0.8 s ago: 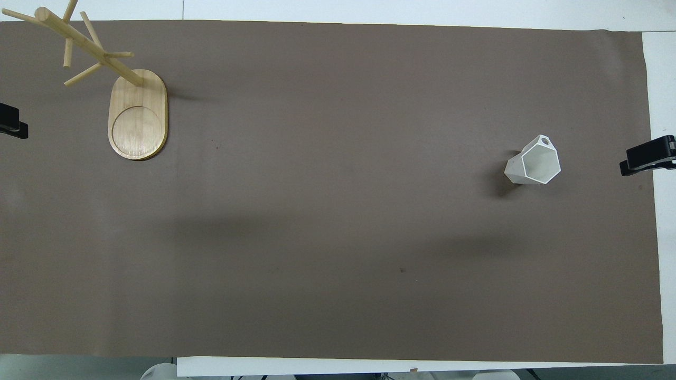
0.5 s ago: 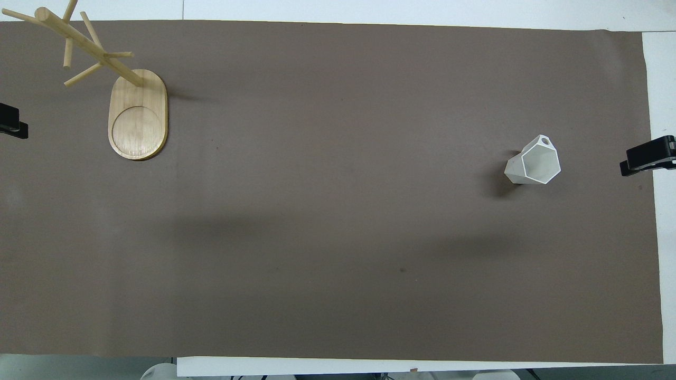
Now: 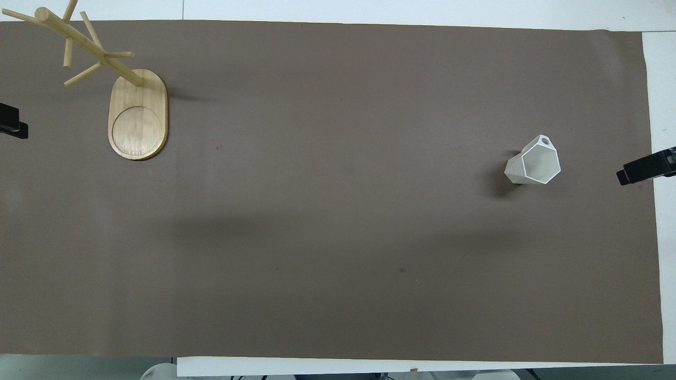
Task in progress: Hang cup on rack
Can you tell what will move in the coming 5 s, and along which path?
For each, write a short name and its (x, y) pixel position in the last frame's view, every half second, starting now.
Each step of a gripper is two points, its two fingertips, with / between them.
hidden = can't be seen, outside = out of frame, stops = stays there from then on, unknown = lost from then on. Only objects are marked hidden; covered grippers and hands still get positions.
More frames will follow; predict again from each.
white hexagonal cup: (533, 161) (533, 161) (533, 161) (533, 161) (533, 161) (532, 162) (528, 163) (509, 154) (426, 136) (352, 135) (306, 147)
robot's left gripper: (19, 131)/outside (19, 131)/outside (19, 131)/outside (19, 131)/outside (19, 131)/outside (19, 131)/outside (20, 135)/outside (21, 137)/outside (102, 123)/(44, 144) (238, 121)/(203, 164) (308, 124)/(270, 156)
robot's right gripper: outside/(622, 177) (639, 128)/(622, 172) (606, 129)/(605, 168) (567, 146)/(571, 184) (543, 152)/(547, 188) (525, 149)/(530, 185) (510, 155)/(515, 189) (489, 149)/(496, 180) (406, 132)/(413, 164) (340, 131)/(344, 163) (298, 137)/(300, 171)

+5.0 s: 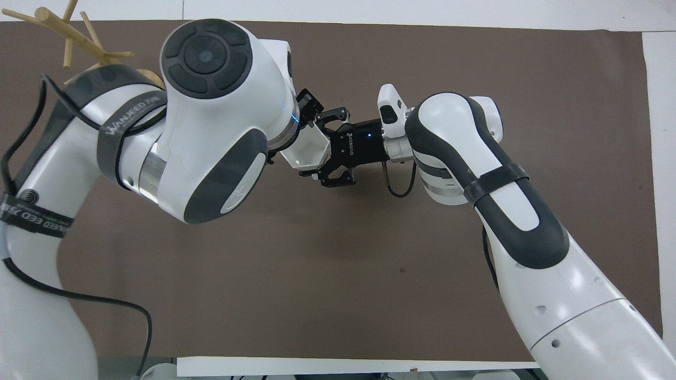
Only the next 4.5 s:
white hexagonal cup: (305, 147) (310, 145) (312, 144) (309, 136) (292, 120) (197, 65) (158, 68) (142, 73) (135, 72) (133, 73)
robot's left gripper: (305, 123)/(268, 157) (313, 128)/(271, 152) (303, 142)/(286, 152) (295, 145)/(292, 147) (277, 132)/(275, 133) (172, 76)/(171, 78) (140, 87)/(140, 89) (123, 90)/(122, 92) (114, 83)/(107, 105) (85, 116)/(54, 152)
robot's right gripper: (299, 137)/(301, 171) (303, 134)/(304, 169) (305, 132)/(306, 167) (309, 130)/(309, 164) (338, 125)/(342, 167) (491, 120)/(496, 160) (628, 116)/(608, 158) outside/(642, 167) outside/(627, 174) outside/(631, 178)

